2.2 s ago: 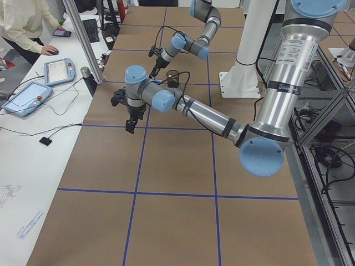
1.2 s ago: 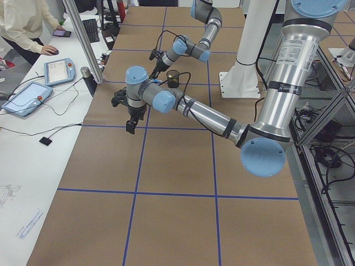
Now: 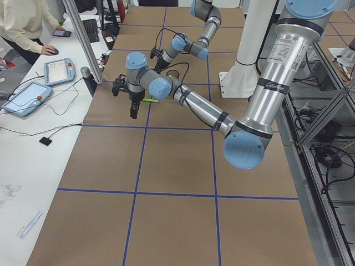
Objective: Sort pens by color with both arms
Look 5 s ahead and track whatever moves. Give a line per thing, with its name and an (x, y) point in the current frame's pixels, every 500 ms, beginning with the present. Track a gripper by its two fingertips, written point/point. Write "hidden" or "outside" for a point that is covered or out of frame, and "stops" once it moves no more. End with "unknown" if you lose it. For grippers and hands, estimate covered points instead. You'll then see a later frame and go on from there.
robot's left gripper: (135, 118)/(138, 105) (147, 94)/(146, 82) (162, 83)/(160, 73) (170, 79)/(167, 69) (167, 82)/(165, 73) (167, 81)/(165, 74) (170, 81)/(169, 74) stops
robot's right gripper: (151, 80)/(153, 73) (153, 71)/(154, 64) (154, 57)/(153, 51) (161, 38)/(159, 32) (164, 31)/(161, 25) stops

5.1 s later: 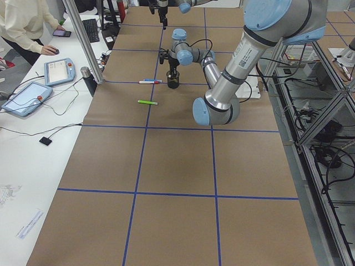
yellow marker pen: (173, 79) (173, 79) (174, 76) (174, 73) (175, 70) (168, 80) (160, 92) (154, 100) (153, 101) (152, 102) (151, 104)
robot's left gripper: (172, 80)/(171, 75) (170, 80)/(170, 76) (170, 79)/(170, 77) (170, 75)/(170, 73) (170, 65)/(169, 63) (159, 72)/(159, 70) (153, 87)/(153, 85) (144, 98)/(145, 96) (142, 98)/(143, 97) (144, 99)/(145, 97) (145, 99)/(146, 97)

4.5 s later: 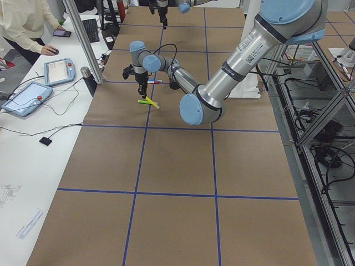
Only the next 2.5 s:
robot's left gripper: (145, 99)/(145, 97) (145, 99)/(146, 97) (145, 100)/(146, 97) (144, 100)/(146, 94) (136, 100)/(140, 91) (116, 119)/(124, 109)
robot's right gripper: (165, 30)/(162, 23) (165, 30)/(162, 23) (165, 30)/(162, 23) (165, 30)/(161, 23) (163, 22)/(161, 16) (164, 14)/(162, 8)

